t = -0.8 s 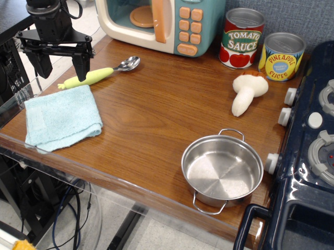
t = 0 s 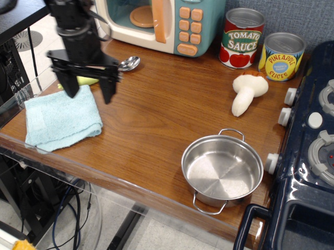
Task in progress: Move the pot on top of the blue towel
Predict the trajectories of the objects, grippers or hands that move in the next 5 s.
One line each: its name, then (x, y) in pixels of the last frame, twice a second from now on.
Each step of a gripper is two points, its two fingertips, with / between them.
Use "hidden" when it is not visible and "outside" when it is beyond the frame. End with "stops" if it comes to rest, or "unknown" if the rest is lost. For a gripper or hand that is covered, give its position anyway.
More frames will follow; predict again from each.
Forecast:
steel pot with two handles: (222, 171) (222, 171) (222, 171) (224, 174) (212, 163) (178, 128) (123, 112) (65, 104) (56, 108) (55, 111) (55, 111)
black robot gripper: (72, 97)/(108, 103) (139, 116)/(175, 128) (178, 137)/(212, 154) (187, 157)/(205, 166) (175, 150)/(186, 157) (141, 119)/(150, 126) (86, 108)/(95, 114) (28, 105)/(38, 109) (19, 111)/(30, 114) (12, 115)/(37, 117) (7, 103)/(38, 103)

